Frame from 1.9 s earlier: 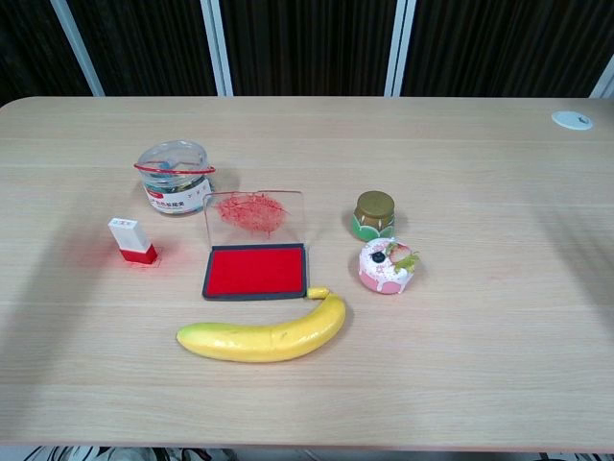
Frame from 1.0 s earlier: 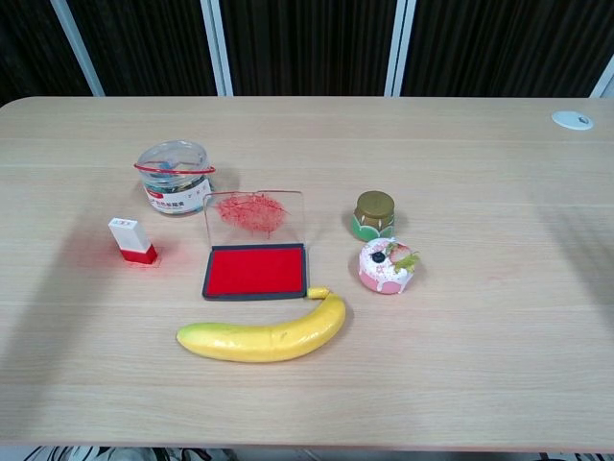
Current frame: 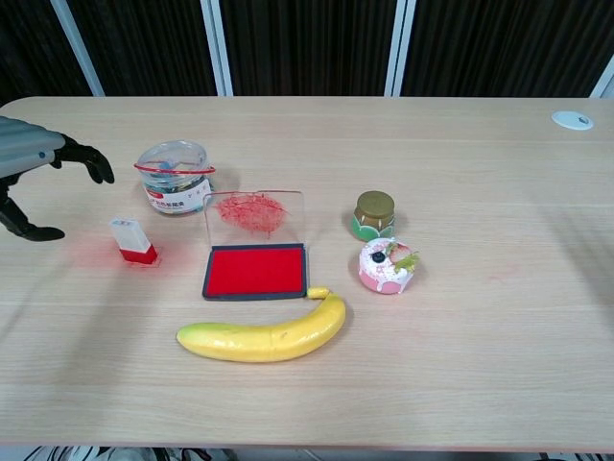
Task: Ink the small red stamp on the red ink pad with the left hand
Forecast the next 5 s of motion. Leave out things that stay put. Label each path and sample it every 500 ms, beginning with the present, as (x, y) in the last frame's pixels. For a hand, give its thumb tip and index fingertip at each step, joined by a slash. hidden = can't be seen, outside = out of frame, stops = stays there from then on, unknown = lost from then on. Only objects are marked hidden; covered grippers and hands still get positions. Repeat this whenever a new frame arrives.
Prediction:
small red and white stamp: (133, 241) (133, 241) (133, 241) (134, 241) (132, 243) (130, 243) (140, 234) (171, 225) (207, 231) (225, 240) (234, 247)
left robot hand: (63, 234)/(111, 181) (101, 243)/(135, 208) (114, 250)/(141, 223) (123, 250)/(143, 230) (124, 251)/(141, 235) (127, 248)/(141, 235) (139, 237)/(151, 226) (171, 229)/(182, 216) (207, 236)/(219, 222) (227, 245)/(239, 231) (238, 252)/(248, 239)

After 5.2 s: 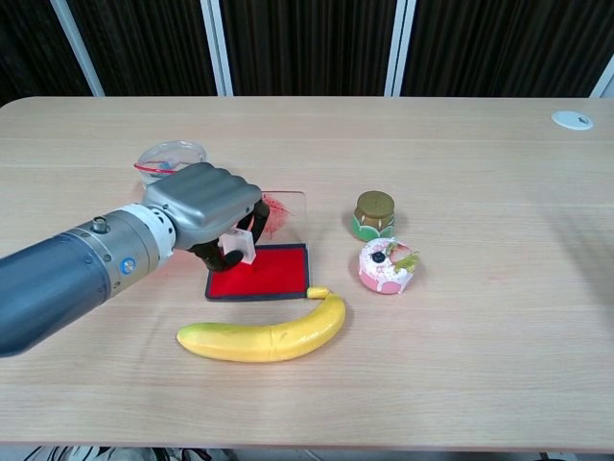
small red and white stamp: (238, 250) (239, 251) (241, 246) (246, 247) (248, 255) (248, 249) (224, 230) (165, 213) (143, 219) (150, 233) (151, 241)
left robot hand: (242, 255)/(252, 242) (243, 257)/(254, 245) (245, 251)/(256, 238) (249, 252)/(262, 239) (252, 261)/(264, 248) (252, 255)/(264, 242) (229, 235)/(240, 222) (168, 218)/(179, 205) (145, 223)/(155, 210) (152, 237)/(163, 225) (153, 246)/(163, 235)

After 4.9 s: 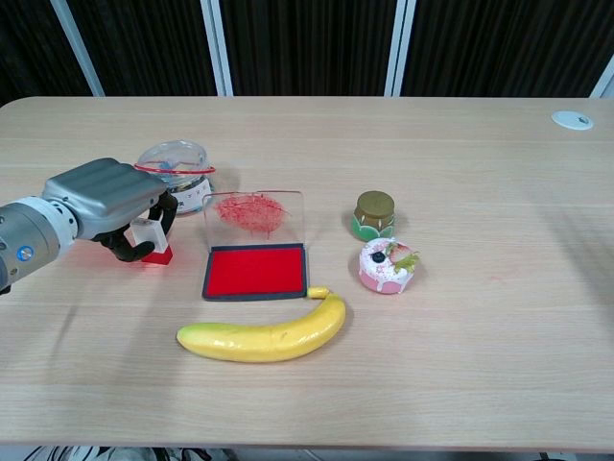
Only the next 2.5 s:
small red and white stamp: (152, 241) (147, 242) (141, 243) stops
left robot hand: (153, 246)/(164, 234) (149, 247)/(159, 235) (143, 252)/(156, 235) (129, 258)/(160, 213) (109, 238)/(154, 158) outside

